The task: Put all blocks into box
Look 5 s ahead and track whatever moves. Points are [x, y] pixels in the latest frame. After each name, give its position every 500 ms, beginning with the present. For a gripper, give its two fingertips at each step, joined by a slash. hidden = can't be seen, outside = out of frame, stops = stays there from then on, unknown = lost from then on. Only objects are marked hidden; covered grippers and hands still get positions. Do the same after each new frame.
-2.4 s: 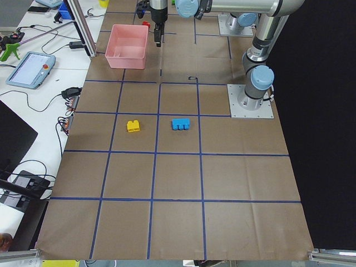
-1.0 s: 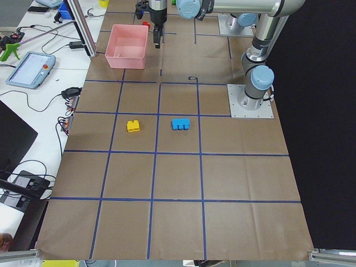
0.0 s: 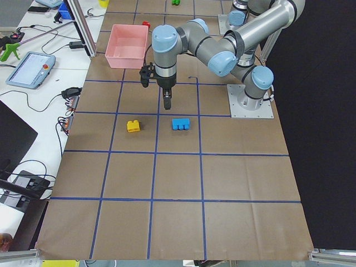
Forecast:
blue block: [181, 124] [181, 124] [181, 124] [181, 124] [181, 124] [181, 124] [181, 123] [181, 123] [173, 115] [159, 102] [144, 77]
robot's left gripper: [168, 109]/[167, 93] [172, 115]/[171, 100] [175, 119]/[173, 105] [176, 124]/[174, 111] [176, 128]/[175, 115] [176, 131]/[174, 118] [176, 131]/[175, 119] [177, 129]/[176, 120] [174, 128]/[173, 119] [159, 115]/[159, 105] [134, 83]/[135, 74]
robot's right gripper: outside outside outside outside outside outside stops

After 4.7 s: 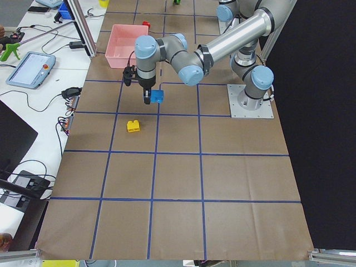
blue block: [154, 96] [137, 63] [128, 44] [124, 35] [123, 35] [122, 35] [122, 36] [126, 38] [127, 44] [129, 52] [130, 57]
robot's left gripper: [148, 104]/[149, 94] [128, 69]/[129, 60] [121, 45]/[122, 38] [119, 41]/[120, 35] [119, 41]/[120, 35] [117, 41]/[118, 34] [116, 41]/[117, 34] [120, 44]/[121, 37] [123, 45]/[124, 37] [115, 46]/[116, 35] [106, 67]/[107, 54]
robot's right gripper: [177, 2]/outside [177, 2]/outside [176, 1]/outside outside outside outside outside outside outside outside [129, 12]/[129, 12]

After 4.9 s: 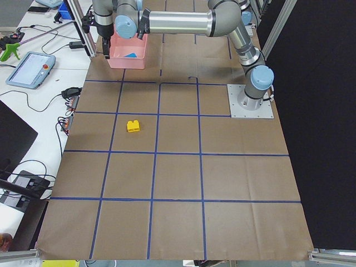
yellow block: [133, 126] [133, 126] [133, 126] [133, 126] [133, 126] [133, 126] [133, 126] [133, 126] [133, 127] [131, 120] [126, 94]
robot's left gripper: [108, 60]/[109, 48] [105, 89]/[107, 75] [111, 106]/[112, 92] [122, 119]/[122, 105] [129, 125]/[128, 112] [135, 130]/[134, 117] [134, 131]/[133, 118] [134, 132]/[133, 119] [132, 132]/[132, 122] [131, 131]/[131, 122] [121, 119]/[122, 110]
robot's right gripper: [133, 7]/[133, 7] [124, 19]/[125, 19] [123, 19]/[127, 20] [133, 4]/[136, 0] [146, 3]/outside [148, 12]/[151, 6] [147, 21]/[151, 15] [147, 26]/[150, 20] [146, 27]/[150, 21] [147, 26]/[149, 23] [146, 23]/[147, 20]

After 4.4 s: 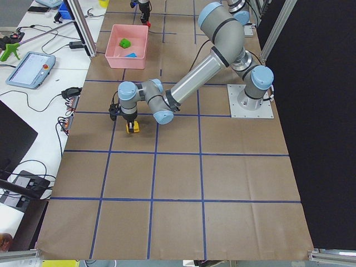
yellow block: [132, 127] [127, 101] [122, 75] [117, 48] [118, 49] [119, 51] stops
red block: [146, 25] hidden hidden hidden hidden hidden hidden hidden [137, 49] stops
robot's left gripper: [132, 131]/[131, 123] [125, 124]/[125, 116] [110, 91]/[111, 83] [116, 52]/[116, 44] [126, 43]/[126, 36] [125, 42]/[125, 32] [118, 49]/[119, 38] [118, 57]/[120, 45] [141, 47]/[142, 35] [158, 41]/[159, 29] [161, 38]/[163, 27]
robot's right gripper: [147, 27]/[149, 23] [146, 25]/[148, 22] [145, 15]/[147, 12] [140, 6]/[142, 4] [135, 9]/[137, 9] [134, 19]/[136, 19] [132, 25]/[134, 26] [131, 27]/[136, 27] [131, 20]/[135, 18] [139, 1]/outside outside

